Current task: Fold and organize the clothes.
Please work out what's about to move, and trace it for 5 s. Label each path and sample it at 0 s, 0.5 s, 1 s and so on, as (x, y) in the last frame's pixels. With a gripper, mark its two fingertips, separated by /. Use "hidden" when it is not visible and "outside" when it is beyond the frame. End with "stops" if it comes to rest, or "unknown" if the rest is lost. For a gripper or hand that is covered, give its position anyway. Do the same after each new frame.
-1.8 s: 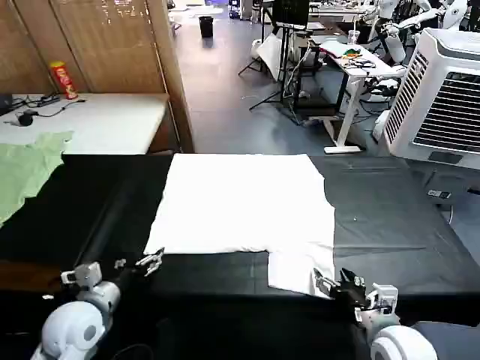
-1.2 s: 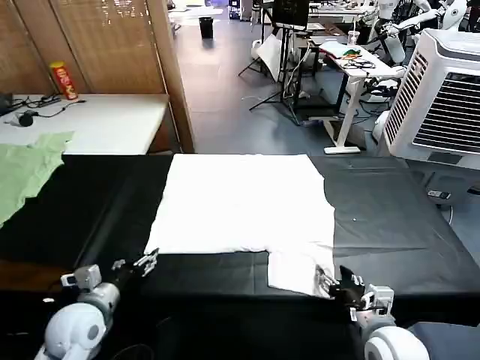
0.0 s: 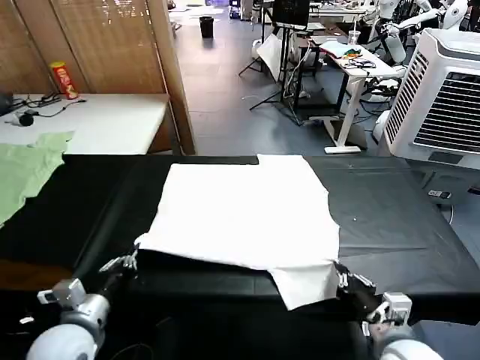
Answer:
white T-shirt: (249, 219) (246, 203) (244, 200) (244, 198) (244, 198) (244, 198) (243, 215) (241, 226) stops
robot's left gripper: (140, 243)/(140, 243) (144, 219)/(144, 219) (133, 210)/(157, 206) (133, 208)/(157, 204) (136, 219)/(156, 216) (148, 228)/(148, 228) (140, 245)/(140, 245) (121, 269)/(148, 268) (116, 249)/(145, 248) (136, 190)/(159, 187) (152, 177)/(172, 175)
robot's right gripper: (335, 239)/(335, 239) (324, 207)/(324, 207) (304, 197)/(325, 195) (314, 217)/(336, 214) (313, 233)/(327, 230) (323, 232)/(324, 231) (333, 255)/(334, 255) (321, 283)/(346, 276) (327, 226)/(352, 221) (310, 170)/(333, 168) (298, 169)/(318, 168)

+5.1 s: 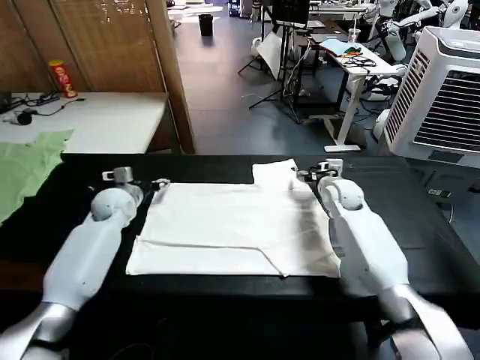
white T-shirt: (240, 229) (240, 229) (239, 226) (238, 226) (237, 235) (236, 240) (236, 246) (235, 247) (235, 247) (235, 243) (236, 242)
robot's left gripper: (152, 179)/(172, 176) (164, 183)/(165, 183) (165, 184)/(166, 184) (157, 178)/(157, 178) (144, 199)/(145, 199) (140, 230)/(141, 230) (128, 243)/(153, 243) (130, 228)/(155, 226) (146, 222)/(156, 220) (153, 215)/(153, 215) (141, 205)/(164, 204)
robot's right gripper: (295, 172)/(315, 171) (300, 176)/(301, 176) (299, 170)/(299, 170) (314, 164)/(314, 164) (327, 199)/(327, 199) (325, 227)/(325, 227) (314, 238)/(338, 233) (321, 211)/(344, 210) (312, 213)/(330, 214) (323, 214)/(323, 214) (312, 215)/(334, 215)

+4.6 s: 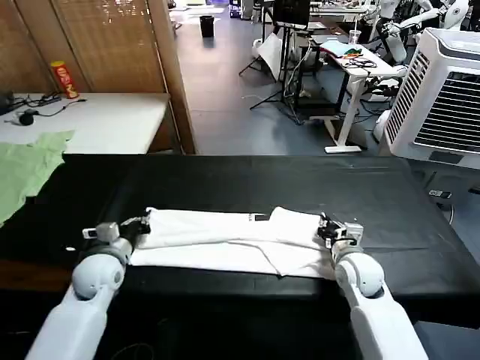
white T-shirt: (235, 242) (236, 242) (236, 241) (236, 241) (230, 241) (169, 236) (197, 236) (208, 237) stops
robot's left gripper: (152, 211)/(152, 211) (139, 204)/(162, 203) (135, 217)/(158, 214) (149, 234)/(150, 234) (146, 230)/(146, 230) (85, 216)/(85, 216) (146, 218)/(146, 218) (222, 218)/(222, 218) (235, 220)/(248, 219) (247, 225)/(270, 223) (187, 213)/(212, 214)
robot's right gripper: (323, 214)/(323, 214) (313, 216)/(336, 216) (320, 214)/(344, 214) (323, 208)/(348, 208) (326, 203)/(352, 203) (325, 203)/(351, 203) (332, 209)/(357, 210) (331, 213)/(356, 214) (328, 216)/(353, 216) (316, 217)/(341, 215) (263, 223)/(286, 215)

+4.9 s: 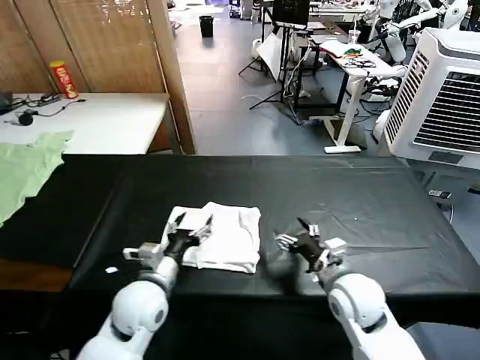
white T-shirt: (211, 237) (211, 237) (211, 237) (211, 237) (195, 235) (132, 219) (119, 217) (151, 229) (163, 232) (173, 231) (217, 226)
robot's left gripper: (200, 213)/(225, 214) (165, 214)/(190, 214) (157, 217)/(179, 213) (169, 227)/(171, 226) (167, 225)/(167, 225) (113, 207)/(113, 207) (105, 180)/(105, 180) (192, 210)/(218, 218) (192, 205)/(219, 213) (179, 211)/(206, 216) (166, 217)/(193, 220)
robot's right gripper: (275, 223)/(298, 216) (241, 221)/(262, 210) (266, 207)/(290, 200) (273, 203)/(297, 197) (277, 203)/(302, 198) (286, 206)/(311, 202) (283, 211)/(308, 206) (270, 224)/(294, 220) (216, 234)/(238, 229) (213, 230)/(213, 230) (249, 218)/(270, 215)

